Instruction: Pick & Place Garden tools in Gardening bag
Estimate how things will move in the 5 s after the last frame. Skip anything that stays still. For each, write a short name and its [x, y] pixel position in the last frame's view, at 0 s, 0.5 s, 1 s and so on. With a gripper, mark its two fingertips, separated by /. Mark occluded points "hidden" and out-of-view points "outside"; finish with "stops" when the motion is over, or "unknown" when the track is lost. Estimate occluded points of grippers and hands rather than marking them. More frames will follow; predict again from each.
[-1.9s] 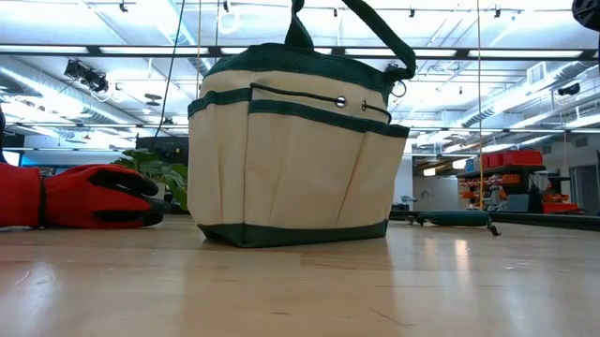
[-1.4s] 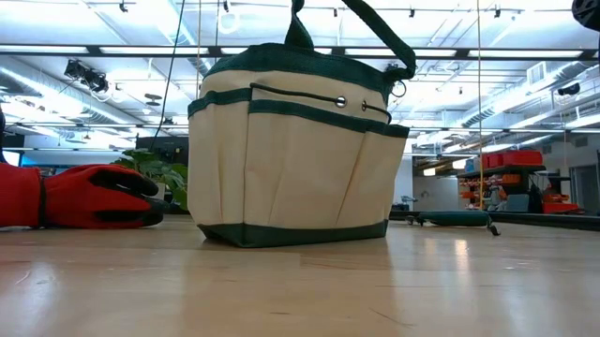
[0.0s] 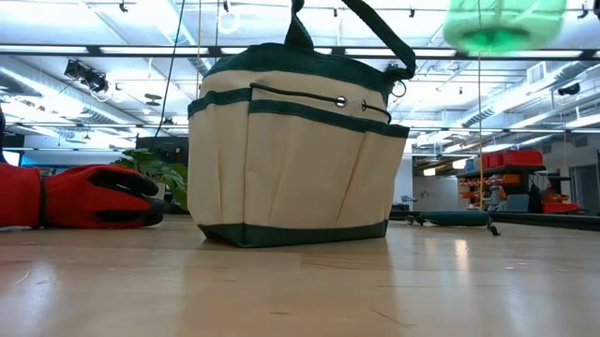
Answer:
cream and green gardening bag: [298, 145] [298, 145] [298, 145] [298, 145] [298, 145] [298, 145] [300, 145] [303, 145] [309, 146] stops
green spray bottle: [504, 17] [443, 15] [382, 18] [343, 29] [336, 47] [334, 65] [334, 84] [334, 103] [336, 115] [338, 121] [340, 126]
robot's right gripper: outside outside outside outside outside outside [335, 16]/[336, 20] [350, 36]/[350, 40] [356, 54]/[356, 57] [350, 70]/[350, 73] [352, 79]/[353, 82]

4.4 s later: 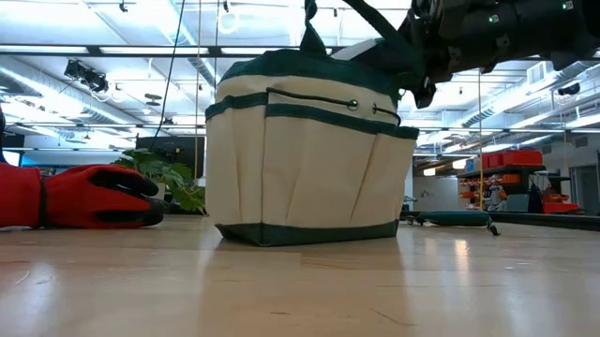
cream and green gardening bag: [311, 146] [311, 146] [324, 146] [331, 147] stops
green spray bottle: [337, 120] [338, 124] [347, 133] [352, 135] stops
robot's left gripper: outside outside outside outside outside outside outside outside outside [158, 13]/outside [126, 55]/[125, 46]
robot's right gripper: [349, 67]/[350, 70] [352, 79]/[352, 82] [369, 88]/[369, 91] [374, 95]/[374, 98] [373, 83]/[374, 93] [375, 83]/[376, 97] [382, 61]/[383, 81] [386, 43]/[387, 68] [398, 19]/[398, 46] stops

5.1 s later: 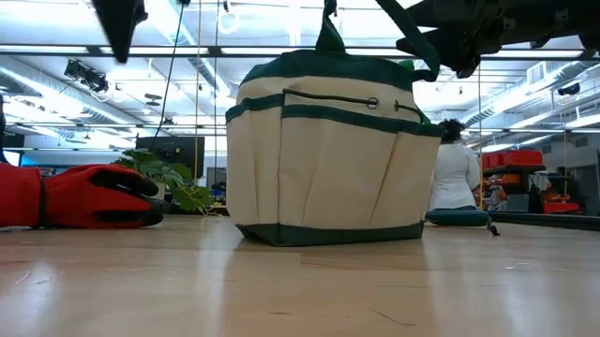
red and black gardening gloves: [71, 196] [71, 196] [71, 196] [71, 196] [75, 198] [74, 197] [72, 197] [74, 197] [73, 200] [78, 199] [87, 194]
robot's left gripper: [117, 66]/[116, 60] [69, 112]/[65, 110] [49, 141]/[44, 143] [13, 158]/[9, 164] [27, 170]/[26, 173] [16, 164]/[14, 170] [24, 170]/[23, 174] [21, 171]/[22, 173] outside [6, 215]/[5, 218] [7, 216]/[7, 217]
robot's right gripper: [399, 18]/[398, 44] [401, 16]/[399, 42] [401, 15]/[399, 41] [402, 14]/[398, 40] [402, 14]/[398, 40] [402, 14]/[398, 40] [405, 9]/[399, 36] [406, 8]/[400, 35] [406, 8]/[400, 35] [405, 1]/[400, 29] [405, 1]/[400, 29]

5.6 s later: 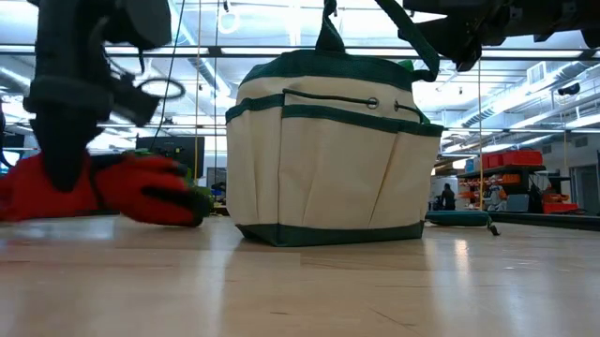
red and black gardening gloves: [97, 189] [136, 128] [178, 65] [220, 12] [268, 15] [311, 20] [323, 23] [325, 23] [336, 24] [352, 42] [332, 60]
robot's left gripper: [65, 190]/[65, 191] [146, 109]/[147, 107] [197, 51]/[197, 47] [230, 5]/outside [280, 1]/outside [316, 17]/[315, 10] [319, 34]/[317, 26] [319, 37]/[317, 24] [318, 48]/[316, 27] stops
robot's right gripper: [404, 3]/[400, 32] [403, 6]/[400, 34] [403, 2]/[400, 31] outside/[401, 24] outside/[401, 19] stops

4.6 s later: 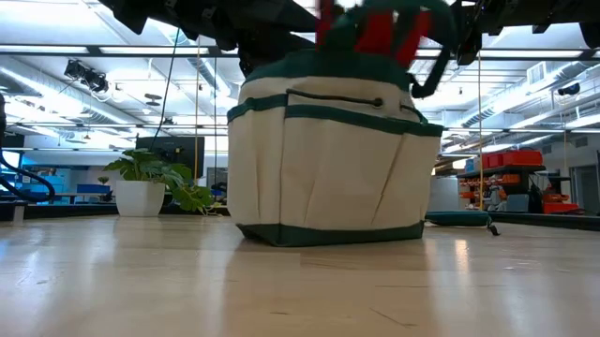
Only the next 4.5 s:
red and black gardening gloves: [356, 49] [323, 64] stops
robot's left gripper: [318, 50]/[316, 26] [319, 45]/[316, 22] [318, 48]/[319, 29] [298, 39]/[300, 22] [297, 41]/[299, 25] [297, 41]/[299, 25] [297, 43]/[299, 26] [295, 46]/[297, 30] stops
robot's right gripper: outside/[401, 19] outside/[401, 19] [397, 30]/[408, 52] [389, 94]/[407, 100] [416, 132]/[434, 136] [435, 162]/[452, 163] [445, 197]/[458, 194] [442, 212]/[455, 208] [440, 220]/[453, 216] [445, 231]/[459, 228]

